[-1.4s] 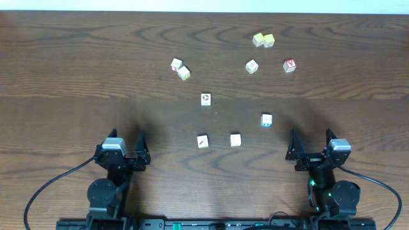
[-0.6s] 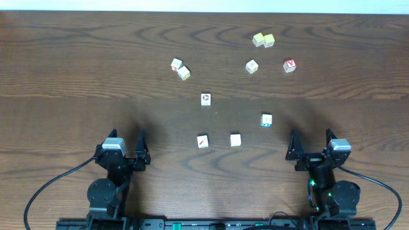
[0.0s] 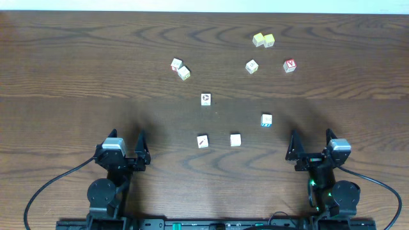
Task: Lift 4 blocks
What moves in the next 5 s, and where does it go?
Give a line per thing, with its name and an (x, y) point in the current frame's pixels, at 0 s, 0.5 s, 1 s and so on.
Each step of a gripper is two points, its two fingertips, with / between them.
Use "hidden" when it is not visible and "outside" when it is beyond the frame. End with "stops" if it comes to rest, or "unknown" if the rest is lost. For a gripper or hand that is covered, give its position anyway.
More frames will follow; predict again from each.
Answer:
robot's left gripper: (117, 131)/(142, 131) (117, 131)/(142, 131) (119, 130)/(144, 130) (128, 121)/(154, 130) (145, 103)/(168, 108) (163, 127)/(188, 126) (183, 138)/(206, 138) (193, 143)/(215, 142) (189, 145)/(212, 143) (194, 144)/(209, 143) (198, 141)/(206, 140)
robot's right gripper: (293, 130)/(326, 130) (293, 130)/(326, 130) (290, 130)/(312, 131) (295, 128)/(316, 123) (285, 111)/(313, 115) (249, 125)/(277, 129) (247, 121)/(276, 124) (247, 119)/(276, 122) stops

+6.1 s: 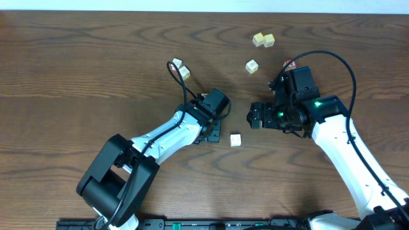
plain white block: (236, 140) (236, 140) (236, 140) (236, 140) (236, 140) (236, 140) (236, 140) (236, 140) (236, 140) (237, 139) (229, 133)
robot's left gripper: (198, 132)/(213, 133) (193, 126)/(209, 126) (203, 133)/(217, 129) (202, 130)/(213, 126) (201, 130)/(209, 129) (196, 131)/(212, 131) (182, 113)/(199, 110) (119, 126)/(140, 111) stops
robot's right gripper: (248, 118)/(277, 120) (248, 119)/(278, 121) (248, 118)/(278, 120) (252, 118)/(281, 120) (252, 118)/(282, 120) (252, 119)/(282, 121) (250, 130)/(280, 133) (225, 136)/(253, 134) (231, 140)/(242, 139) (231, 139)/(241, 138) (230, 137)/(236, 137)

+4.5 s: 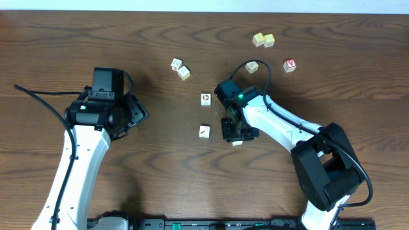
plain white block: (237, 139) (228, 133) (223, 131) (220, 132) stops
robot's right gripper: (231, 139)/(241, 138) (229, 136)/(235, 136) (220, 131)/(226, 131) (215, 134)/(222, 134) (213, 133)/(223, 134) (215, 129)/(234, 129) (255, 115)/(278, 116) (256, 119)/(275, 107) (259, 131)/(270, 114) (262, 129)/(271, 116) (262, 127)/(271, 119)

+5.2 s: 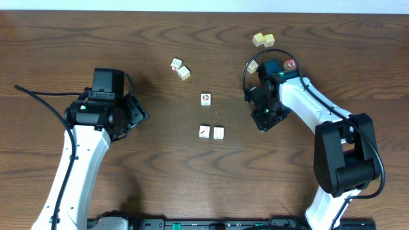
white block with blue side: hidden (254, 127) (243, 129) (235, 131) (234, 133) stops
robot's right gripper: (260, 128)/(268, 123) (260, 128)/(265, 126) (237, 131)/(243, 131) (232, 133)/(238, 133) (229, 136)/(235, 136) (228, 138)/(238, 139) (243, 117)/(272, 117) (263, 92)/(293, 95) (207, 92)/(235, 92) (189, 98)/(216, 98) (198, 94)/(214, 95)

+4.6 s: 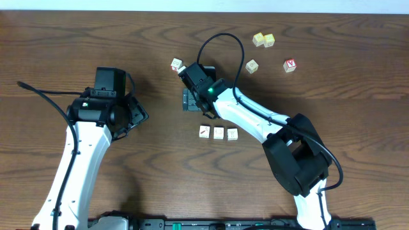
robot's right gripper: (191, 99)/(215, 100) (199, 95)/(214, 97) (210, 99)/(217, 100) (247, 116)/(255, 115) (245, 134)/(252, 133) (244, 131)/(251, 131) (242, 131)/(252, 130) (248, 118)/(262, 117) (262, 140)/(262, 140) (258, 139)/(258, 139) (260, 142)/(260, 142)

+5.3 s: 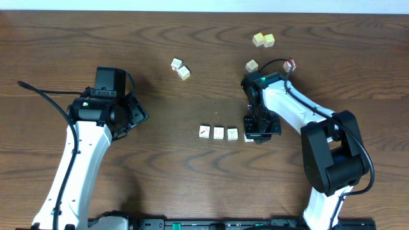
white block with red slash picture: (204, 132) (204, 132) (204, 132) (204, 132) (204, 132) (204, 132) (205, 132) (207, 132) (208, 133) (212, 132) (215, 130)
white block with ball picture: (249, 136) (245, 135) (243, 134) (243, 134) (242, 134) (241, 134) (240, 134) (240, 134) (239, 134) (242, 134) (245, 134)
robot's left gripper: (117, 128)/(138, 114) (117, 128)/(138, 114) (133, 123)/(137, 120) (166, 132)/(167, 132) (183, 134)/(183, 134) (189, 129)/(190, 129) (196, 130)/(197, 130) (199, 132)/(200, 132) (200, 132)/(201, 132) (203, 132)/(204, 132) (209, 130)/(210, 130)
robot's right gripper: (258, 143)/(259, 143) (254, 142)/(255, 142) (251, 136)/(253, 137) (251, 136)/(252, 136) (249, 134)/(250, 134) (248, 135)/(248, 135) (246, 134)/(246, 134) (243, 132)/(243, 132) (241, 131)/(241, 131) (245, 132)/(245, 132) (252, 132)/(252, 132)

